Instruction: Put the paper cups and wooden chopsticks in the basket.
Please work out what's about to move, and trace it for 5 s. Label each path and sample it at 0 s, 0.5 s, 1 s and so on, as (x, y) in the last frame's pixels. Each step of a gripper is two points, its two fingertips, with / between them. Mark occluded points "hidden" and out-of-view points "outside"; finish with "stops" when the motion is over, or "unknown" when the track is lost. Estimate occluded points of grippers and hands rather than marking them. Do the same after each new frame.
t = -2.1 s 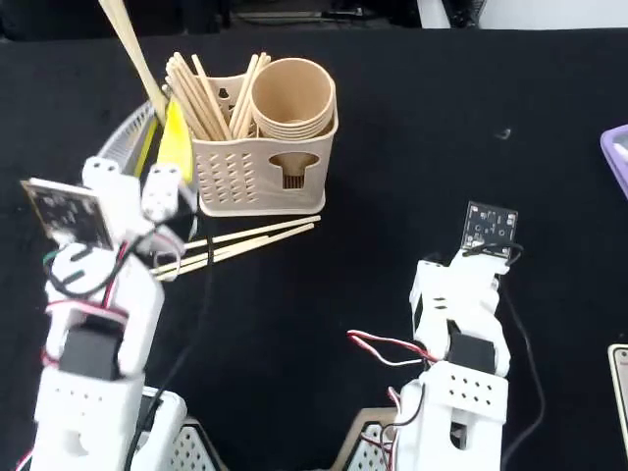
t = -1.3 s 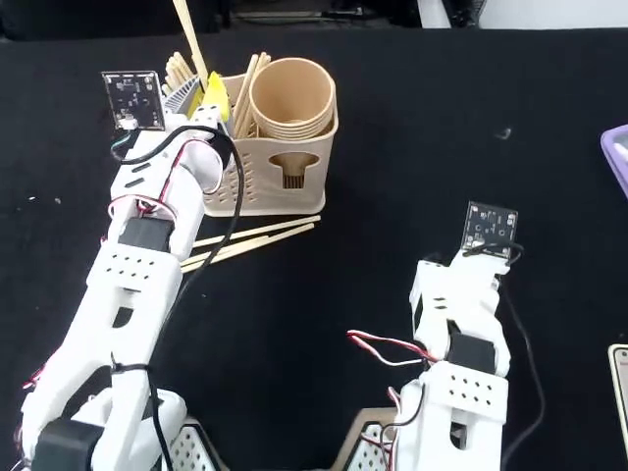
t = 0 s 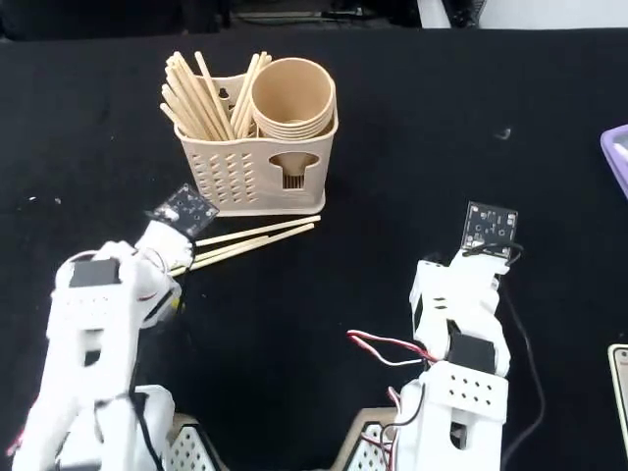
small bundle of wooden chopsticks: (225, 253) (225, 253) (225, 257) (224, 256) (224, 256) (220, 260) (233, 229) (247, 198) (207, 119) (175, 62) (176, 58)
left gripper: (161, 282)/(179, 301) (172, 265)/(185, 286) (176, 268)/(184, 280) (189, 275)/(201, 296) (180, 269)/(186, 284) (185, 272)/(191, 284) (187, 249)/(194, 260) (190, 226)/(197, 235) (176, 130)/(192, 133) (166, 57)/(186, 55) (168, 51)/(186, 47)

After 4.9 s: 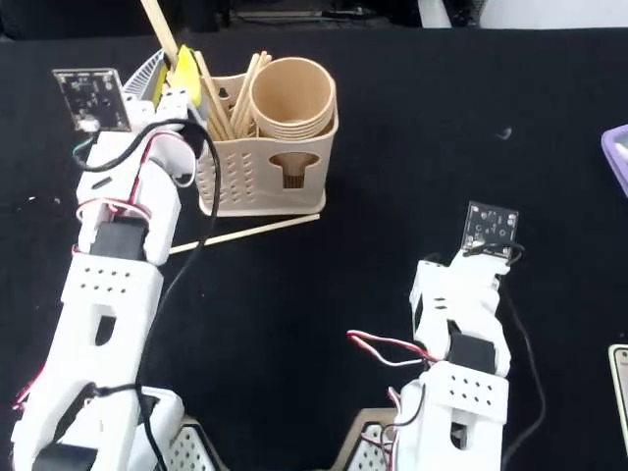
pair of wooden chopsticks: (201, 120) hidden hidden (201, 120) (201, 120) (202, 110) (204, 96) (199, 105) stops
small bundle of wooden chopsticks: (174, 58) (185, 57) (188, 59) (212, 115) (212, 115) (213, 105) (215, 92) (211, 101) stops
beige plastic basket: (259, 149) (259, 149) (259, 149) (259, 149) (259, 149) (259, 143) (258, 134) (255, 142) stops
left gripper: (165, 50)/(184, 46) (179, 53)/(196, 52) (181, 53)/(198, 52) (155, 49)/(191, 41) (106, 134)/(136, 143) (161, 233)/(173, 248) (172, 230)/(183, 244) (158, 246)/(167, 266) (160, 245)/(169, 265) (166, 242)/(175, 259) (170, 246)/(178, 259)

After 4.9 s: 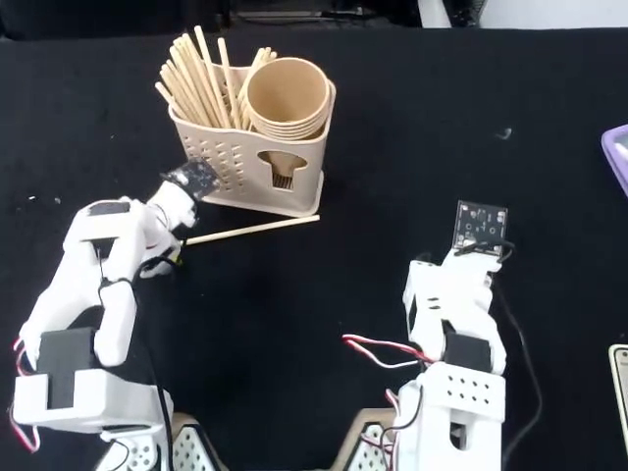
single wooden chopstick: (234, 234) (235, 239) (240, 281) (242, 307) (241, 307) (240, 308) (240, 308) (232, 305) (222, 215) (179, 73) (188, 61)
left gripper: (171, 241)/(179, 255) (168, 265)/(174, 275) (161, 295)/(166, 308) (171, 309)/(177, 325) (206, 300)/(214, 318) (230, 297)/(240, 315) (232, 303)/(241, 322) (221, 307)/(226, 317) (197, 228)/(206, 235) (175, 87)/(194, 84) (175, 48)/(189, 45)

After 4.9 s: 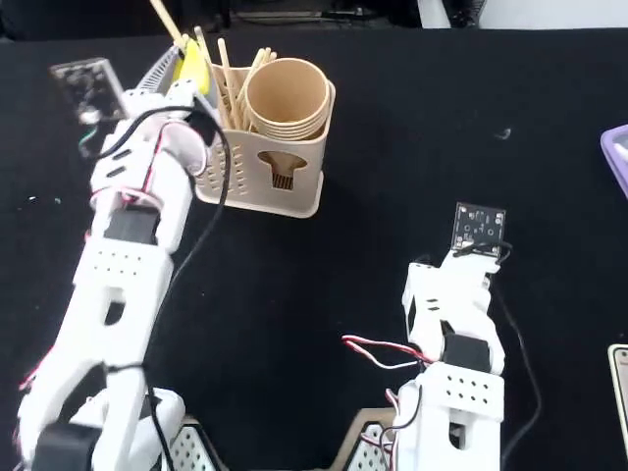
single wooden chopstick: (186, 53) (194, 95) (199, 121) stops
smartphone: (622, 397) (622, 397) (622, 397) (622, 397) (622, 397) (622, 397) (622, 397) (625, 412) hidden hidden hidden
left gripper: (179, 43)/(191, 40) (161, 67)/(180, 65) (133, 140)/(153, 137) (105, 266)/(121, 264) (134, 306)/(150, 308) (140, 309)/(156, 311) stops
right gripper: (446, 275)/(461, 278) (446, 275)/(461, 278) (439, 274)/(455, 277) (422, 282)/(438, 282) (406, 314)/(422, 313) stops

